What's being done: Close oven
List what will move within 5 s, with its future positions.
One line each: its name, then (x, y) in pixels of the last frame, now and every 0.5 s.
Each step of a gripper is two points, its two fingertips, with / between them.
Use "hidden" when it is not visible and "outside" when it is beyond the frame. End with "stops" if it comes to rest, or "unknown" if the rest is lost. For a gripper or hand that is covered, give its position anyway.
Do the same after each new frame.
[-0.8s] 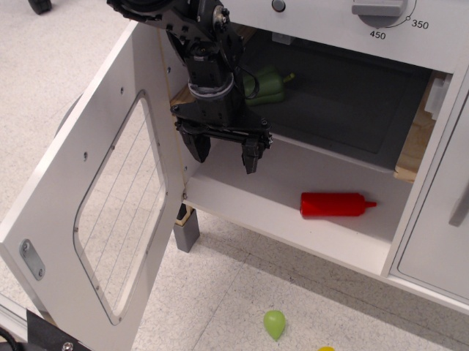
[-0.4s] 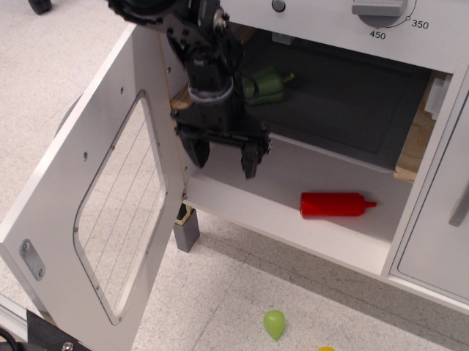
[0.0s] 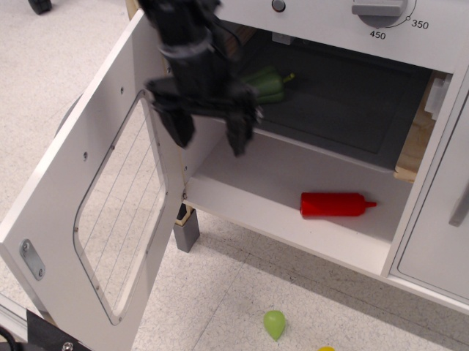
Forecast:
white oven door with window: (104, 206) (104, 206) (104, 206) (105, 206) (151, 198) (210, 188) (239, 181) (250, 176) (252, 175) (259, 171) (273, 161)
black robot gripper: (183, 147)/(238, 156) (111, 87)/(170, 92) (64, 80)/(122, 88) (78, 102)/(141, 101) (126, 124)/(191, 119) (180, 127)/(245, 120) (207, 121)/(270, 109) (198, 104)/(272, 96) (182, 164)/(249, 169) (224, 216)/(288, 227) (296, 224)/(361, 233)

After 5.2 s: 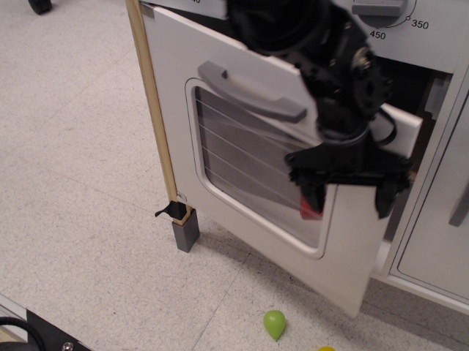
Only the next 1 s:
white oven door with window: (280, 154) (287, 142) (289, 139)
black robot gripper: (318, 212)/(383, 218) (342, 185)/(404, 188) (355, 171)/(415, 172)

